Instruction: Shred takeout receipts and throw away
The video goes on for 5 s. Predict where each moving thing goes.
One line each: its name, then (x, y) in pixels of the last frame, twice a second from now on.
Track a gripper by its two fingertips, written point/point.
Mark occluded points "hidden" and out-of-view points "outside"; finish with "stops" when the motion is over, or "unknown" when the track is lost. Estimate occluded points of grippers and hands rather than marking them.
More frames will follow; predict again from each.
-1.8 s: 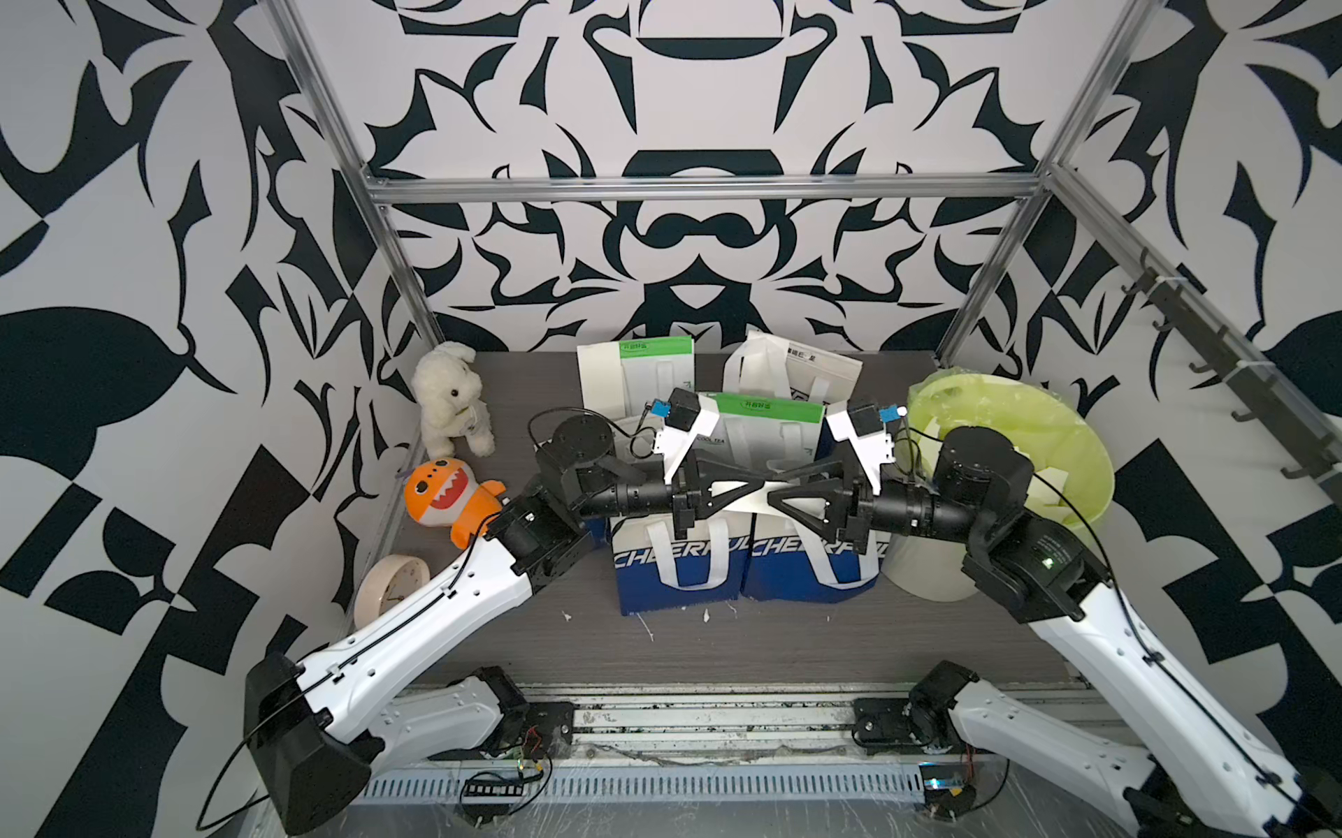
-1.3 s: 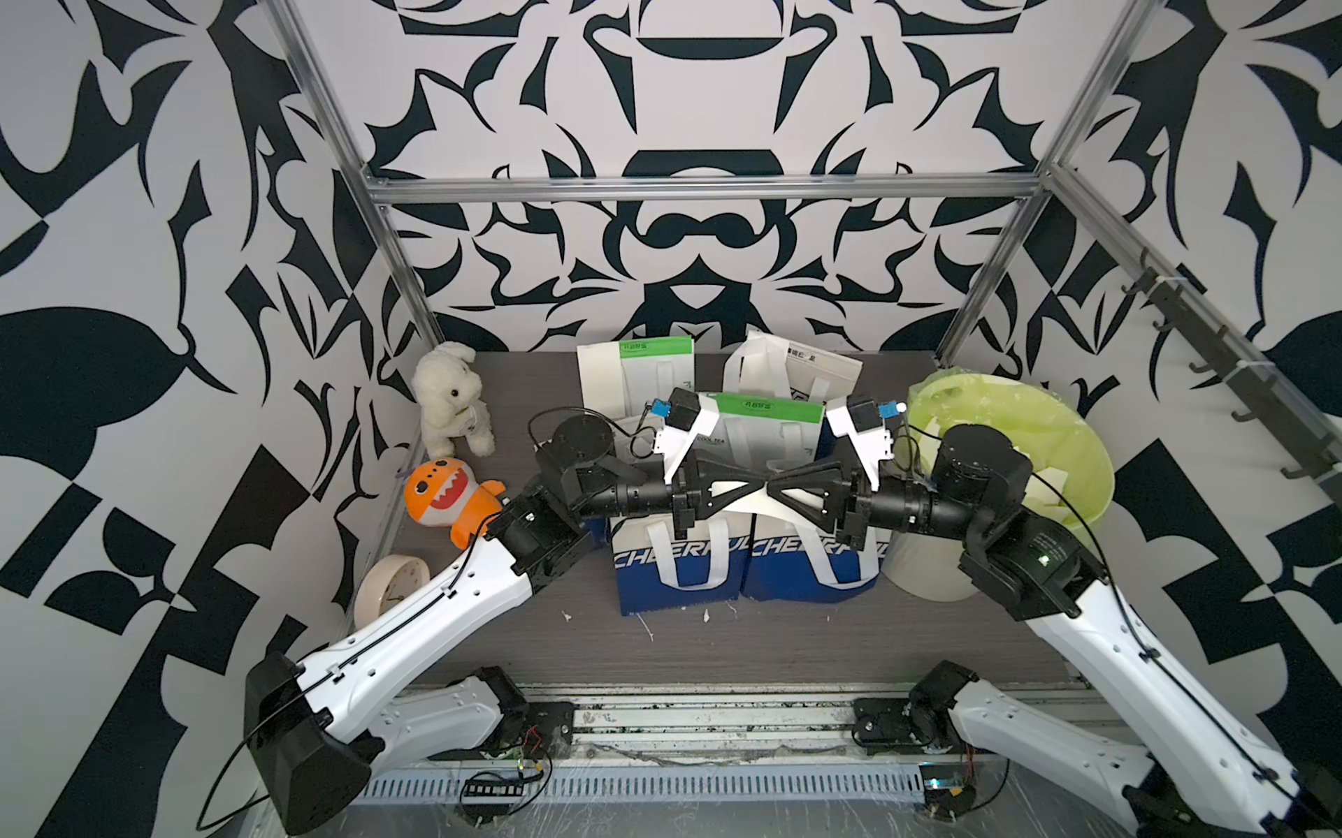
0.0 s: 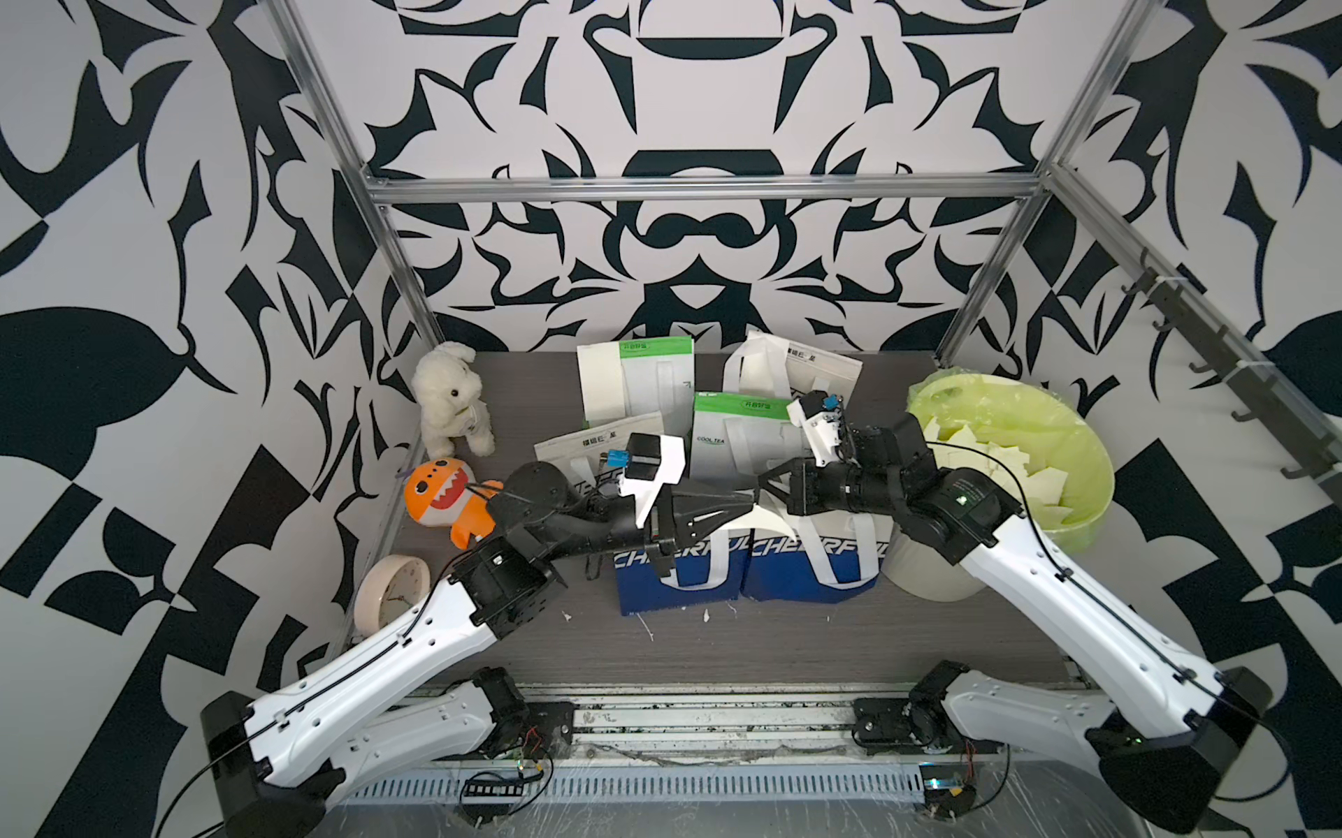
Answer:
small white receipt piece: (755, 517) (747, 520) (747, 522) (754, 511) (761, 501) (759, 493) (748, 473) (823, 417) (948, 455) (954, 465) (960, 465)
robot's left gripper: (753, 502)/(753, 503) (733, 502)/(734, 502) (749, 505)/(749, 505) (756, 499)/(757, 499) (766, 482)/(767, 482) (773, 472)/(773, 473) (769, 463)/(778, 477) (666, 413)/(722, 450) (623, 427)/(684, 457) (625, 433)/(685, 470) (616, 365)/(672, 381)
robot's right gripper: (758, 480)/(758, 480) (865, 399)/(865, 399) (943, 430)/(973, 434) (904, 421)/(945, 426) (829, 467)/(843, 450) (775, 498)/(784, 481) (769, 483)/(769, 482) (831, 432)/(832, 432) (986, 442)/(987, 442) (936, 444)/(981, 460) (847, 377)/(878, 386)

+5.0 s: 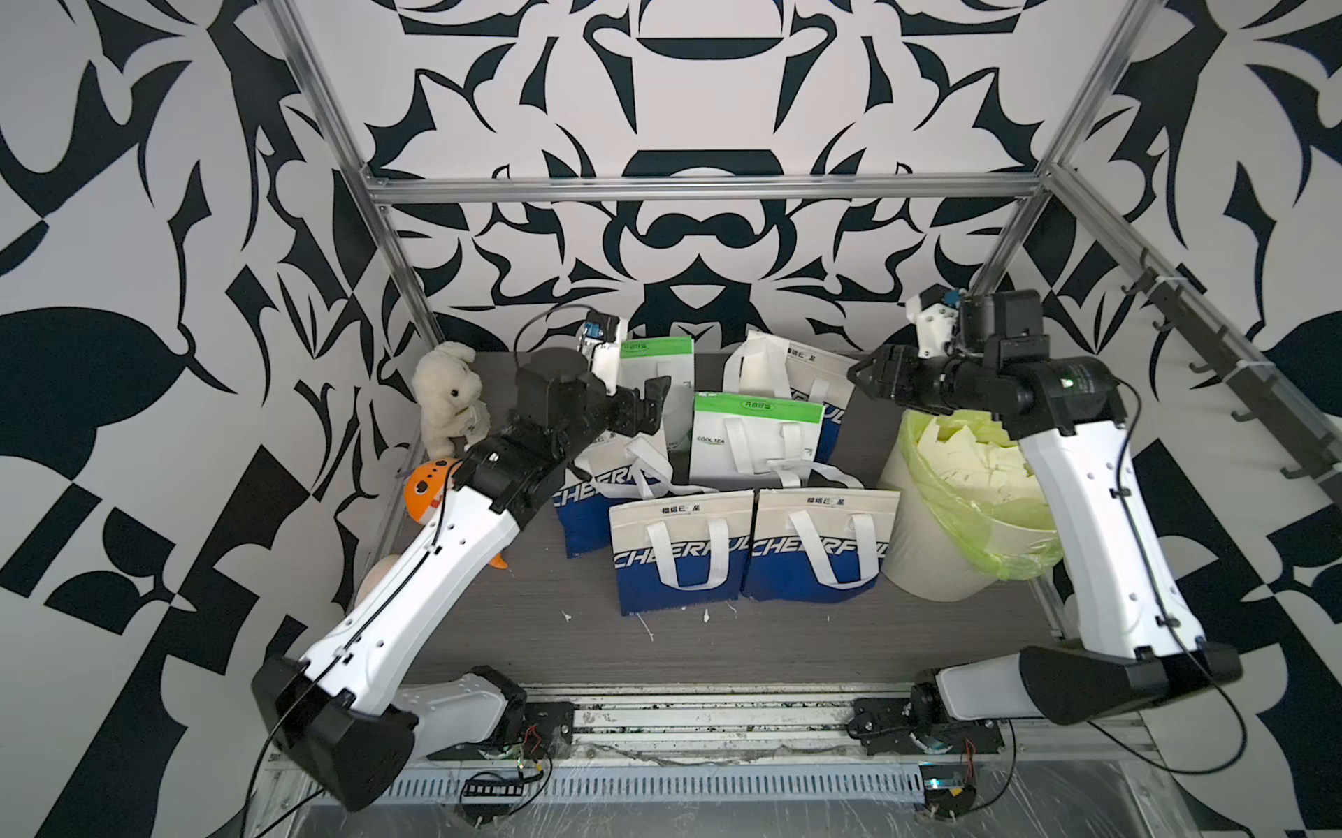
long white receipt: (763, 362) (763, 362) (763, 362) (763, 364) (766, 369) (766, 375) (756, 381) (746, 387) stops
blue and white takeout bag: (795, 394) (795, 394) (795, 394) (795, 394) (796, 395) (792, 398) (781, 402) (770, 407) stops
robot's left gripper: (616, 365)/(672, 381) (702, 323)/(743, 348) (713, 303)/(735, 324) (752, 321)/(773, 348) (766, 334)/(776, 346) (768, 358)/(769, 359) (746, 375)/(747, 375) stops
robot's right gripper: (847, 377)/(878, 386) (790, 339)/(821, 346) (840, 366)/(873, 365) (829, 386)/(861, 385) (833, 399)/(863, 398) (789, 391)/(819, 395) (762, 380)/(790, 380) (759, 373)/(774, 374) (746, 379)/(756, 380) (746, 367)/(752, 368) (744, 365)/(747, 365)

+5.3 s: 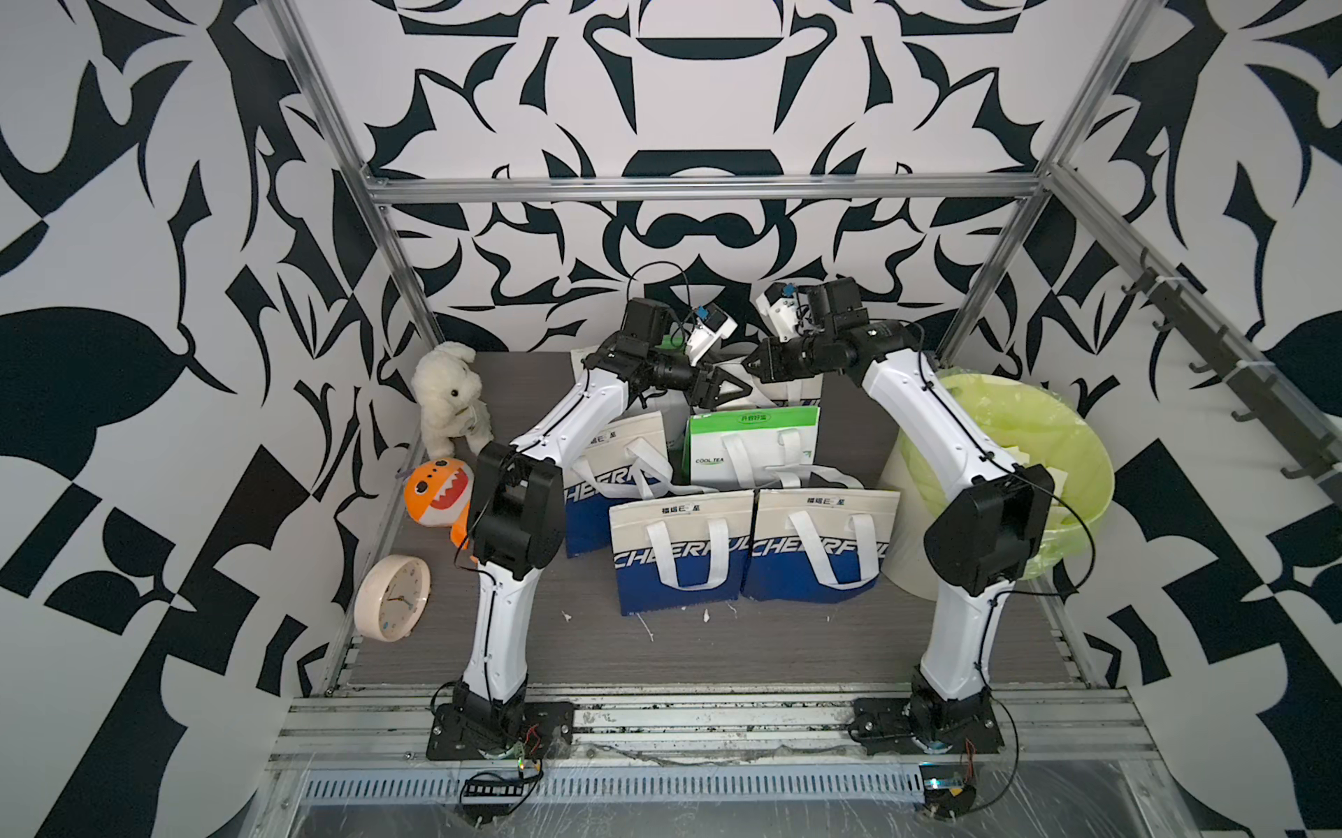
long white receipt: (740, 388) (736, 390) (740, 390) (736, 376) (754, 348) (774, 380) (785, 456) (785, 484) stops
robot's left gripper: (740, 374)/(750, 389) (721, 389)/(732, 407) (717, 394)/(729, 414) (717, 394)/(729, 413) (711, 392)/(725, 411) (692, 372)/(711, 398) (749, 409)/(757, 442) (769, 426)/(773, 452) (777, 432)/(780, 457) (779, 440)/(780, 457) (780, 442)/(781, 453)
robot's right gripper: (744, 368)/(744, 368) (733, 370)/(733, 370) (727, 366)/(727, 366) (725, 347)/(725, 347) (742, 325)/(742, 325) (813, 303)/(813, 303) (815, 425)/(815, 425) (807, 449)/(807, 449) (802, 452)/(802, 452) stops

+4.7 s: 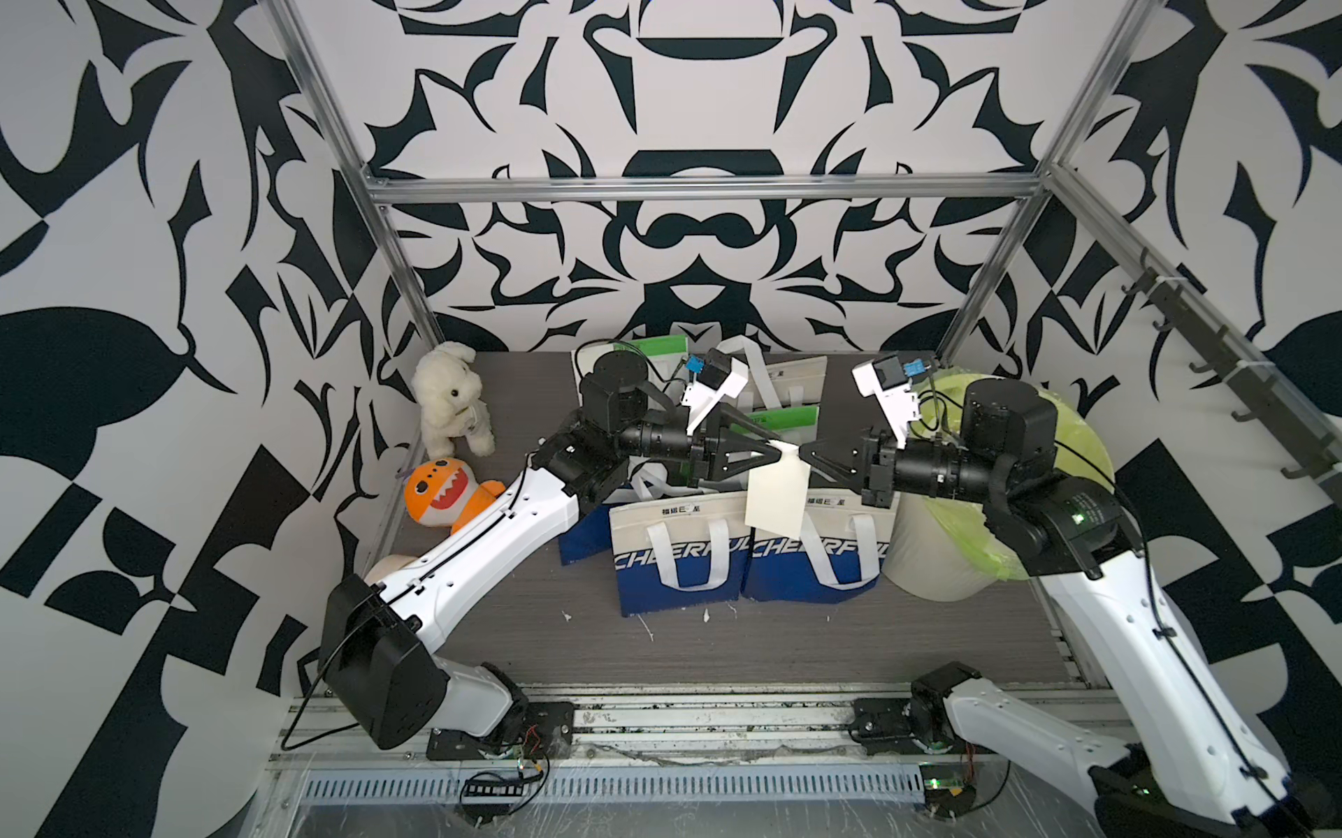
long white receipt: (776, 490) (779, 490) (782, 489) (781, 486) (778, 495) (783, 502) (817, 488) (868, 531) (899, 570) (930, 563) (965, 553)
robot's left gripper: (779, 442)/(780, 456) (780, 444)/(781, 450) (782, 449)/(782, 450) (782, 449)/(782, 450) (789, 445)/(789, 445) (781, 458)/(781, 459) (755, 448)/(755, 448) (850, 338)/(850, 338) (977, 393)/(980, 395) (955, 388)/(995, 429) (965, 358)/(1005, 407)
robot's right gripper: (797, 453)/(797, 453) (796, 453)/(796, 453) (792, 456)/(801, 446) (788, 447)/(792, 444) (786, 443)/(786, 443) (782, 445)/(782, 445) (799, 444)/(799, 444) (894, 487)/(894, 487) (928, 532)/(928, 532) (934, 526)/(934, 526) (1006, 519)/(1006, 519)

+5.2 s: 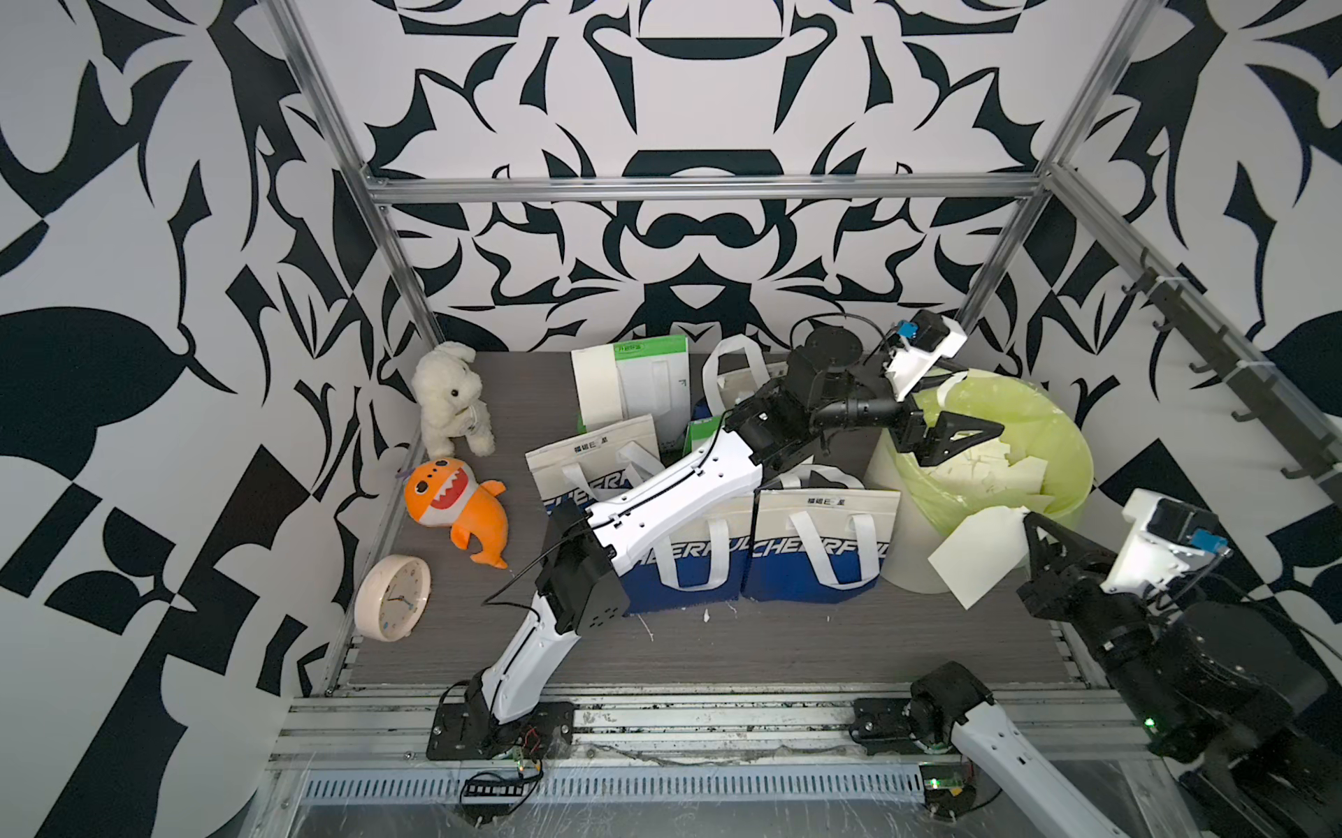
long white receipt: (979, 553) (944, 463) (948, 440) (941, 420) (914, 391) (948, 396) (994, 446) (983, 439) (933, 408) (994, 453) (995, 461)
robot's left gripper: (965, 370)/(997, 424) (946, 357)/(961, 398) (932, 376)/(937, 410) (895, 385)/(909, 430) (935, 379)/(940, 435) (975, 393)/(982, 445) (962, 406)/(973, 455) (957, 396)/(972, 449) (957, 396)/(972, 449) (964, 395)/(979, 446) (949, 406)/(967, 456)
robot's right gripper: (1017, 517)/(1017, 517) (972, 416)/(972, 416) (981, 401)/(982, 401) (933, 372)/(933, 372) (934, 355)/(934, 355) (975, 364)/(976, 364) (1024, 394)/(1024, 394) (1001, 389)/(1002, 389) (940, 379)/(940, 379) (1022, 401)/(1022, 401) (1021, 408)/(1021, 408)

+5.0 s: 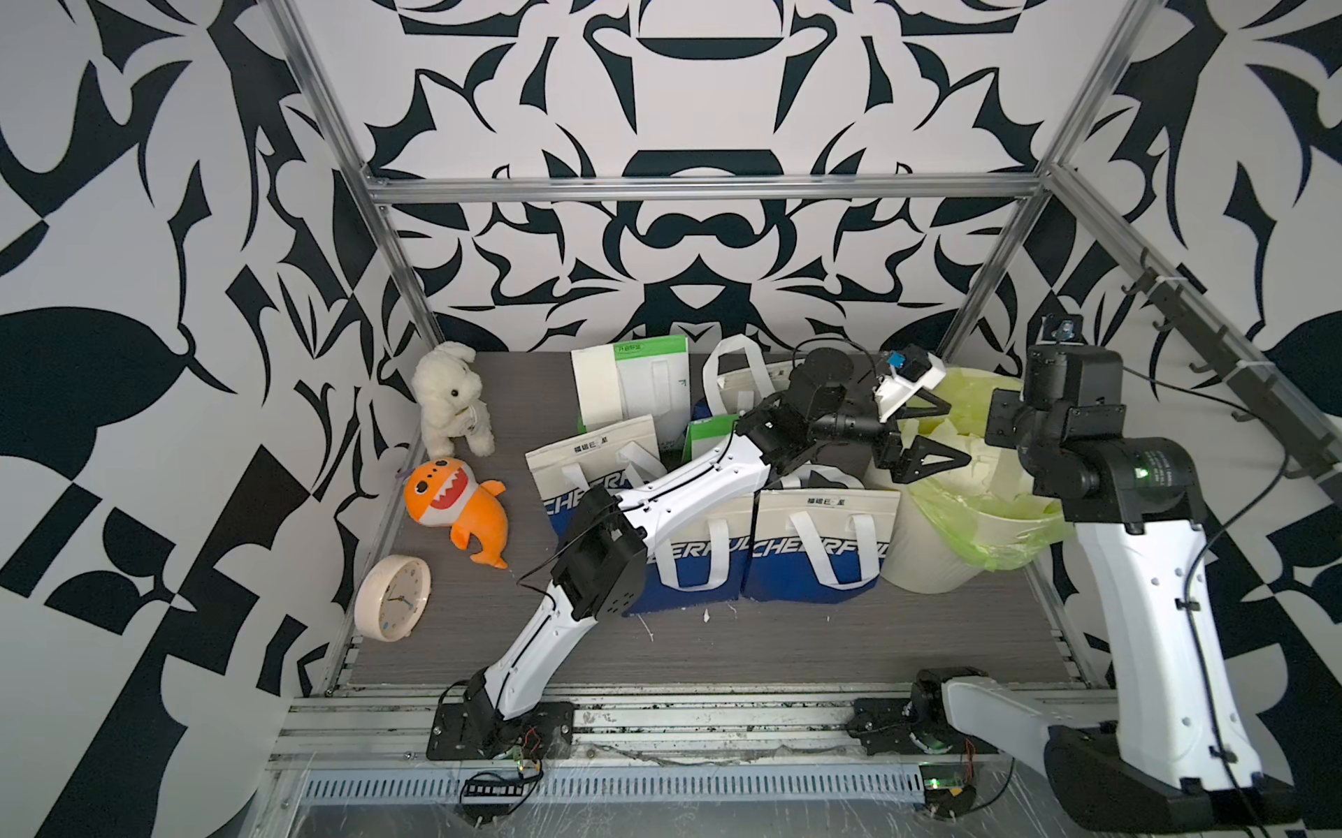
long white receipt: (998, 463) (956, 440) (849, 455) (834, 456) (840, 460) (837, 468) (830, 469) (824, 472) (822, 484) stops
robot's left gripper: (951, 407)/(968, 456) (883, 374)/(901, 429) (845, 417)/(850, 462) (834, 416)/(841, 433) (839, 409)/(839, 410) (841, 422)/(841, 422) (839, 437)/(840, 438) stops
robot's right gripper: (1027, 409)/(1028, 409) (973, 392)/(973, 392) (867, 406)/(867, 406) (863, 410)/(863, 410) (865, 415)/(865, 415) (861, 424)/(871, 414) (857, 437)/(868, 427) (854, 446)/(870, 431) (848, 445)/(866, 429) (841, 450)/(852, 436) (844, 446)/(845, 444)

